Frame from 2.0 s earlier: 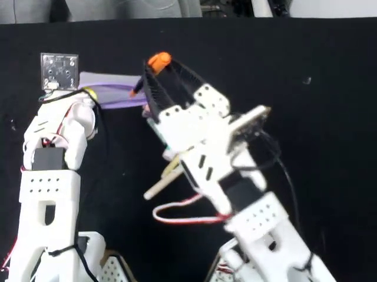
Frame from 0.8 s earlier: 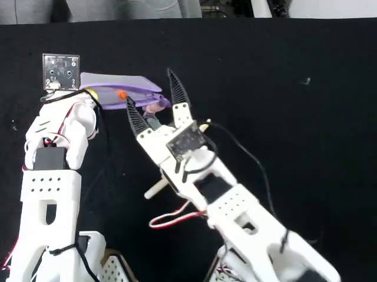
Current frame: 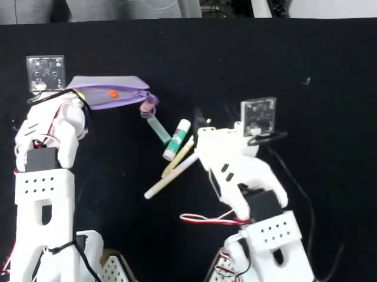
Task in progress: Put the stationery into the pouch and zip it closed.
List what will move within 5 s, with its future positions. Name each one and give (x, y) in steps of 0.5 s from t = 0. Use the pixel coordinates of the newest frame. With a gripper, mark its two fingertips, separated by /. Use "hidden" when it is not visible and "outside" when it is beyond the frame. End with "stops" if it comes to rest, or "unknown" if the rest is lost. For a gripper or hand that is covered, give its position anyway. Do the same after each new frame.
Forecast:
yellow pen: (186, 149) (186, 149) (186, 149) (186, 149) (186, 149) (191, 150) (197, 134) (197, 96) (182, 76) (159, 79) (141, 86)
cream and pale blue pen: (176, 173) (176, 173) (176, 173) (176, 173) (176, 173) (180, 176) (184, 178) stops
right gripper: (196, 108)/(224, 103) (196, 112)/(221, 112) (193, 122)/(216, 124) (193, 126)/(214, 131) (194, 128)/(213, 134) (197, 129)/(211, 134) (199, 113)/(209, 116) (199, 69)/(210, 72) (184, 49)/(198, 48) (162, 62)/(176, 57) (146, 77)/(159, 69)

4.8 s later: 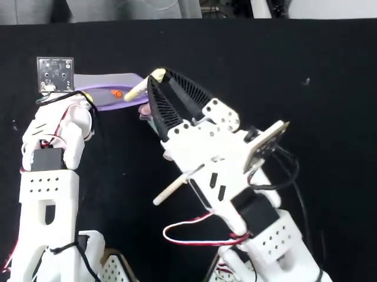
purple mesh zipper pouch: (113, 92) (113, 92) (114, 92) (111, 89) (107, 85) (105, 77) (105, 77) (100, 79) stops
orange and black pen: (116, 93) (116, 93) (114, 92) (110, 90) (105, 87) (102, 80) (101, 79) (96, 78) stops
yellow pen: (145, 85) (135, 88) (129, 90) (122, 87) (115, 84) (108, 78) (107, 77) (102, 76) stops
left gripper: (77, 98)/(80, 98) (77, 98)/(80, 98) (78, 98)/(81, 98) (75, 97)/(79, 96) (72, 96)/(76, 95) (69, 87)/(73, 86) (69, 88)/(73, 86) (67, 92)/(71, 91) stops
right gripper: (150, 76)/(164, 68) (140, 79)/(151, 72) (129, 88)/(138, 81) (139, 94)/(161, 77) (150, 99)/(183, 74) (174, 110)/(211, 86) (205, 120)/(240, 110) (205, 126)/(237, 122) (191, 144)/(218, 141) (190, 158)/(215, 156) (189, 166)/(211, 163)

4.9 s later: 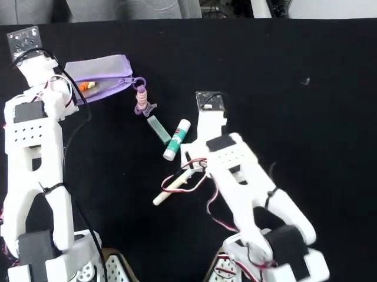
cream and pale blue pen: (184, 177) (185, 179) (187, 174) (190, 163) (174, 122) (152, 105) (136, 93) (127, 87) (118, 84) hidden hidden
left gripper: (68, 94)/(71, 93) (68, 95)/(72, 94) (69, 96)/(72, 94) (69, 96)/(72, 95) (77, 100)/(80, 99) stops
right gripper: (188, 165)/(212, 163) (189, 168)/(208, 167) (188, 158)/(203, 158) (186, 140)/(196, 140) (168, 96)/(183, 95) (147, 85)/(163, 82) (131, 80)/(146, 75) (120, 81)/(130, 73) (112, 79)/(122, 71) (117, 78)/(130, 67) (122, 77)/(138, 63)

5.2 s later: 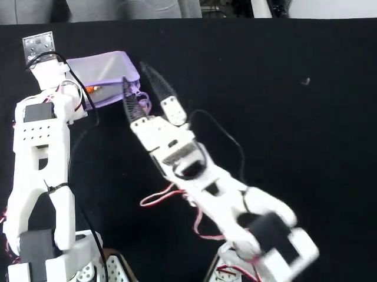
purple mesh zipper pouch: (104, 80) (104, 85) (105, 89) (100, 92) (73, 88) (63, 83) (63, 82) (63, 82) (64, 81) (88, 83) (109, 86)
orange and black pen: (100, 76) (97, 82) (94, 88) (86, 93) (61, 90) (51, 85) (51, 84) (51, 84) (52, 84) (75, 84) (95, 86)
yellow pen: (105, 73) (103, 80) (102, 86) (96, 91) (70, 89) (59, 83) (59, 82) (59, 82) (61, 82) (83, 83) (103, 85)
cream and pale blue pen: hidden hidden hidden (89, 92) (60, 89) (48, 84) (48, 83) (48, 83) (50, 82) (74, 83) (95, 85)
green and white glue stick: hidden hidden hidden (177, 140) (177, 140) (176, 141) (176, 144) (175, 144) (175, 145) (185, 131) (186, 101)
left gripper: (77, 100)/(81, 99) (74, 98)/(78, 98) (71, 97)/(74, 97) (63, 96)/(67, 95) (38, 94)/(41, 94) (29, 93)/(33, 92) (30, 92)/(34, 91) (30, 92)/(34, 91) (32, 92)/(36, 91) (54, 90)/(57, 89) (73, 87)/(76, 87)
right gripper: (124, 76)/(141, 62) (147, 75)/(165, 64) (170, 74)/(189, 66) (187, 79)/(207, 74) (180, 107)/(202, 106) (175, 125)/(197, 127) (170, 130)/(191, 133) (169, 131)/(189, 133) (168, 133)/(184, 133) (179, 118)/(193, 119) (181, 87)/(196, 88)

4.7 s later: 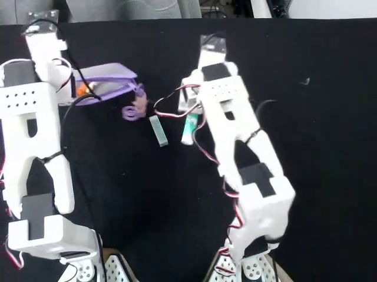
purple mesh zipper pouch: (103, 84) (113, 87) (120, 83) (121, 82) (121, 81) (117, 80) (111, 78) (104, 76) (87, 76) (77, 75) (72, 73)
orange and black pen: (90, 85) (99, 87) (106, 84) (108, 83) (108, 83) (104, 82) (97, 81) (90, 81) (79, 87) (71, 89) (66, 89)
yellow pen: (97, 84) (107, 86) (115, 84) (116, 83) (116, 83) (112, 82) (105, 81) (97, 80) (84, 86) (75, 90) (70, 90)
cream and pale blue pen: (89, 84) (99, 85) (106, 80) (108, 79) (108, 79) (104, 79) (98, 78) (92, 78) (81, 87) (74, 92) (70, 92)
green and white glue stick: (191, 121) (183, 88) (168, 70) (150, 68) (131, 69) (119, 72) (112, 75) (106, 78) (93, 73) (88, 72) (88, 74)
left gripper: (67, 89)/(71, 89) (76, 86)/(80, 86) (84, 80)/(88, 80) (86, 78)/(89, 78) (86, 78)/(89, 78) (82, 77)/(85, 76) (74, 75)/(78, 75) (67, 74)/(70, 73) (50, 71)/(54, 70) (39, 68)/(43, 67) (34, 66)/(38, 64)
right gripper: (187, 108)/(200, 109) (177, 73)/(192, 74) (161, 57)/(179, 56) (141, 59)/(159, 54) (120, 64)/(138, 56) (117, 65)/(136, 54) (127, 63)/(147, 50) (136, 61)/(157, 47) (157, 55)/(172, 45) (166, 60)/(177, 53) (165, 72)/(176, 66)

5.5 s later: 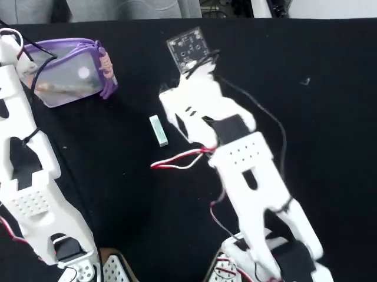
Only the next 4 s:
purple mesh zipper pouch: (67, 72) (58, 70) (55, 70) (63, 71) (79, 70) (96, 68) (106, 66) stops
orange and black pen: (61, 88) (53, 88) (51, 88) (57, 87) (71, 85) (87, 83) (96, 81) stops
yellow pen: (66, 89) (60, 88) (59, 88) (65, 88) (78, 85) (93, 82) (102, 80) stops
cream and pale blue pen: (65, 92) (59, 91) (57, 90) (63, 90) (76, 88) (92, 84) (101, 82) stops
green and white glue stick: (89, 77) (83, 75) (81, 75) (86, 76) hidden hidden hidden hidden hidden
pale green eraser: (158, 131) hidden (158, 131) (164, 131) hidden hidden (183, 60) (142, 48) (130, 35)
left gripper: (29, 63)/(32, 62) (18, 65)/(22, 63) (15, 65)/(19, 63) (27, 63)/(30, 61) (46, 62)/(49, 61) (66, 62)/(70, 61) (78, 62)/(82, 61) stops
right gripper: (163, 85)/(176, 80) (152, 116)/(166, 110) (150, 131)/(165, 124) (156, 129)/(167, 124) (168, 107)/(179, 104) (181, 82)/(193, 79) (173, 55)/(190, 51) (131, 41)/(145, 33) (120, 26)/(135, 20)

